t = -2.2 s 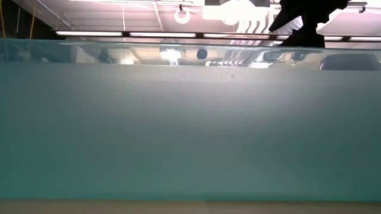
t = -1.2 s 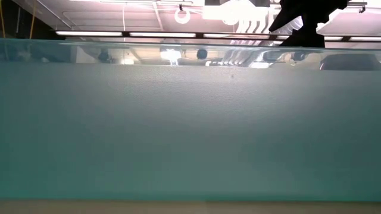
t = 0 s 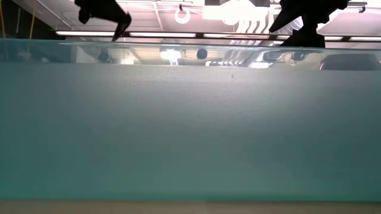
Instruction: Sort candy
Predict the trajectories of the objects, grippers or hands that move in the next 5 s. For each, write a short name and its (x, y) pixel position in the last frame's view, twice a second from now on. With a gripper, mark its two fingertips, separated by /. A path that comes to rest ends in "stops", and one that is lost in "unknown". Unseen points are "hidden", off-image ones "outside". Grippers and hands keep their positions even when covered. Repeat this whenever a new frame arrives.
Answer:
robot's left gripper: (129, 24)/(129, 24) (110, 84)/(110, 84) (93, 114)/(93, 114) (84, 129)/(86, 129) (98, 109)/(106, 109) (136, 43)/(142, 31) (136, 22)/(140, 7) (136, 22)/(140, 7) (136, 22)/(140, 7) (136, 22)/(141, 7) (149, 1)/outside
robot's right gripper: (270, 32)/(276, 50) (270, 32)/(276, 50) (269, 33)/(276, 51) (268, 34)/(276, 52) (268, 34)/(276, 52) (293, 9)/(296, 38) outside outside outside outside (329, 24)/(329, 24)

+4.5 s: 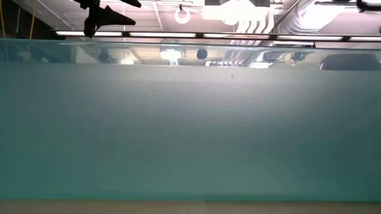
robot's left gripper: (136, 22)/(141, 7) (149, 1)/outside outside outside outside outside outside (153, 12)/(153, 12) (92, 97)/(92, 97) (96, 117)/(97, 117) (105, 110)/(111, 108)
robot's right gripper: outside (329, 24)/(329, 24) (225, 0)/(225, 0) (218, 3)/(218, 3) (216, 1)/(216, 1) outside outside (234, 8)/(239, 19) (255, 34)/(263, 42) (251, 35)/(261, 43) (251, 35)/(261, 43)

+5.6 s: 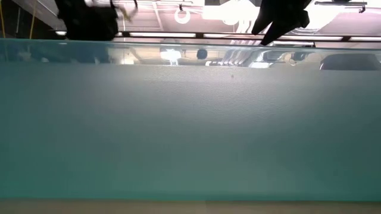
robot's left gripper: (96, 74)/(105, 66) outside outside outside outside (85, 8)/(85, 8) (118, 49)/(118, 49) (84, 106)/(84, 106) (68, 133)/(68, 133) (76, 121)/(74, 124) (104, 58)/(112, 47)
robot's right gripper: (253, 35)/(262, 44) (254, 36)/(263, 45) (254, 36)/(263, 45) (254, 36)/(264, 45) (255, 36)/(264, 45) (251, 31)/(260, 42) (236, 13)/(245, 29) (235, 14)/(244, 30) stops

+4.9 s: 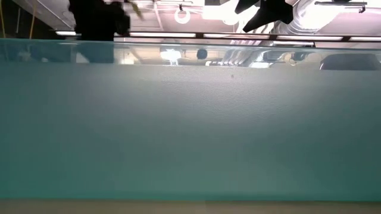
robot's left gripper: (103, 73)/(110, 66) (124, 15)/outside (132, 12)/outside (132, 12)/outside (132, 12)/outside (132, 12)/outside outside outside outside outside outside
robot's right gripper: (236, 15)/(244, 30) outside/(344, 34) outside outside outside outside outside outside outside outside outside

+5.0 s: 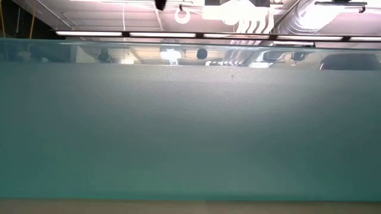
robot's left gripper: outside (112, 57)/(112, 57) (87, 121)/(87, 121) (80, 129)/(86, 128) (99, 104)/(109, 98) outside outside outside outside outside outside
robot's right gripper: outside outside (239, 5)/(250, 14) (238, 3)/(248, 14) (238, 3)/(248, 14) (238, 3)/(248, 15) (241, 6)/(250, 17) (243, 9)/(252, 20) (245, 11)/(253, 21) (245, 11)/(254, 21) outside/(240, 9)

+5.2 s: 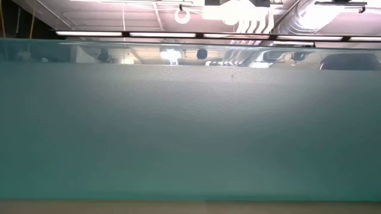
robot's left gripper: outside outside (122, 85)/(122, 85) (113, 117)/(113, 117) (112, 117)/(117, 114) (126, 76)/(133, 64) outside outside outside outside outside
robot's right gripper: outside outside outside/(216, 13) outside/(217, 13) outside/(217, 13) outside/(218, 8) outside outside outside outside outside

